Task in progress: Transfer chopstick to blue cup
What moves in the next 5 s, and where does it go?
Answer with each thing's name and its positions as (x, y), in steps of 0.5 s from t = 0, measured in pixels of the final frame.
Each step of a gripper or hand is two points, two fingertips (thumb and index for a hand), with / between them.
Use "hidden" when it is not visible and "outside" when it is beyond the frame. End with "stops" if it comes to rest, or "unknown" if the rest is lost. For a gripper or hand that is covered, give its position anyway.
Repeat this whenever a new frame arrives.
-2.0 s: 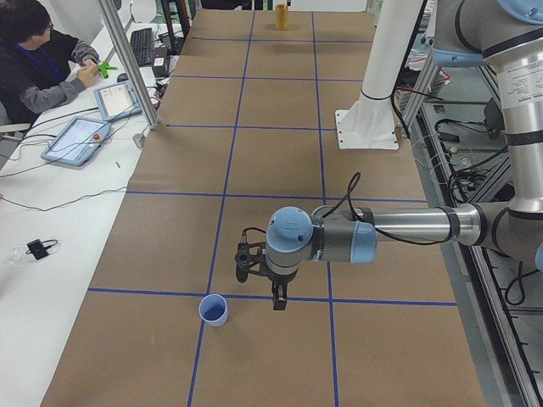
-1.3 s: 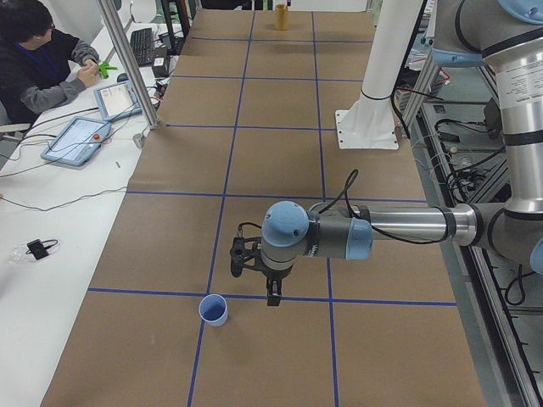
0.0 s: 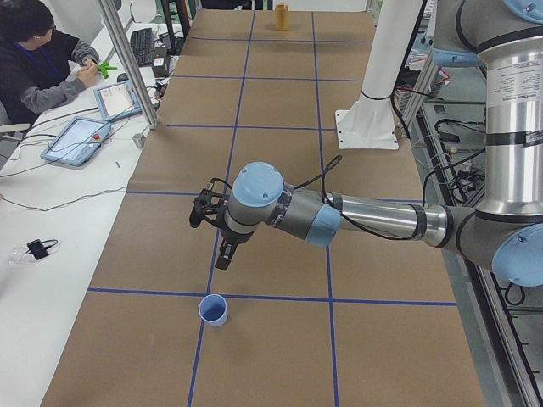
blue cup: (214, 310) (214, 310) (214, 310) (214, 310) (214, 310) (214, 310) (213, 296) (212, 257) (222, 213) (239, 166) (255, 119)
left gripper: (220, 269)/(227, 254) (195, 292)/(207, 277) (176, 327)/(190, 310) (172, 347)/(188, 330) (182, 343)/(198, 324) (193, 339)/(208, 317) (198, 320)/(213, 299) (193, 277)/(210, 260) (208, 227)/(221, 214) (231, 174)/(238, 165) (254, 120)/(255, 115)

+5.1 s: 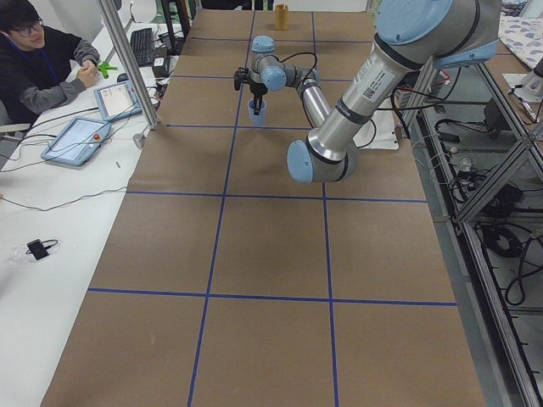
left gripper: (257, 114)/(257, 109) (264, 113)/(264, 109) (265, 111)/(265, 107) (265, 110)/(266, 105) (262, 103)/(264, 97) (224, 149)/(234, 135) (187, 196)/(205, 173) (192, 235)/(209, 213) (208, 273)/(220, 253) (223, 311)/(231, 292) (233, 324)/(239, 306)

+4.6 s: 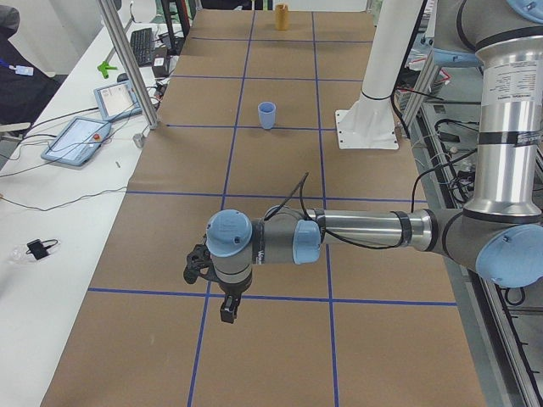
left gripper: (227, 321)/(234, 304) (235, 325)/(241, 307) (242, 328)/(249, 310) (248, 331)/(255, 312) (250, 332)/(256, 313) (251, 333)/(258, 314) (253, 335)/(260, 316) stops

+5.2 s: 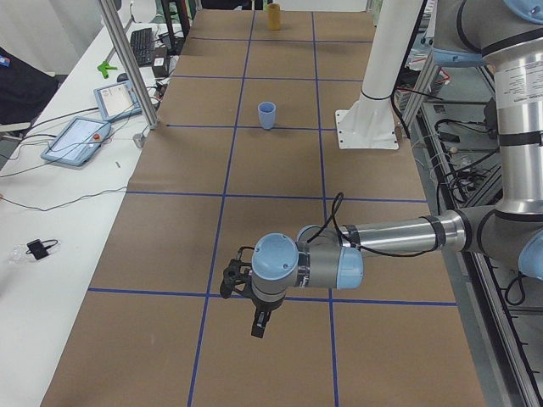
pink chopstick: hidden hidden hidden hidden (252, 42) (255, 53) (260, 73) (265, 79) (271, 85) (271, 90) (270, 95)
left gripper: (257, 337)/(264, 318) (260, 334)/(266, 315) (262, 331)/(267, 312) (263, 327)/(267, 309) (264, 323)/(267, 305) (265, 321)/(267, 303) (266, 322)/(267, 305) (266, 324)/(268, 306) stops
right gripper: outside outside outside outside (254, 25)/(257, 25) (257, 36)/(260, 36) (263, 55)/(266, 55) (268, 60)/(271, 60) (272, 66)/(276, 66) (271, 70)/(278, 71) (268, 74)/(279, 76)

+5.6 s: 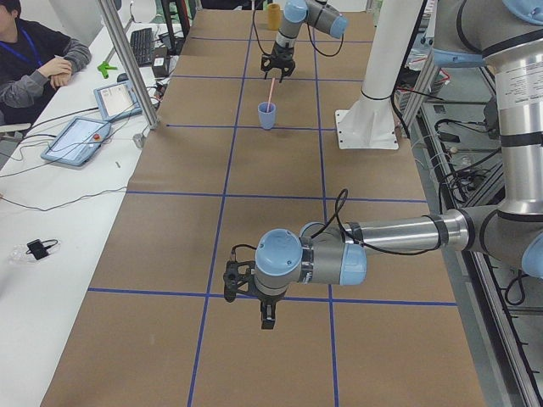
right gripper: (265, 79)/(281, 82) (248, 54)/(266, 61) (237, 37)/(255, 46) outside outside outside outside outside outside outside outside
hand on the left: (64, 58)/(71, 66) (68, 58)/(76, 66) (72, 59)/(80, 66) (76, 62)/(83, 69) (79, 65)/(87, 72) (80, 67)/(84, 72) (78, 67)/(76, 72) (76, 68)/(68, 71) (75, 68)/(65, 71) stops

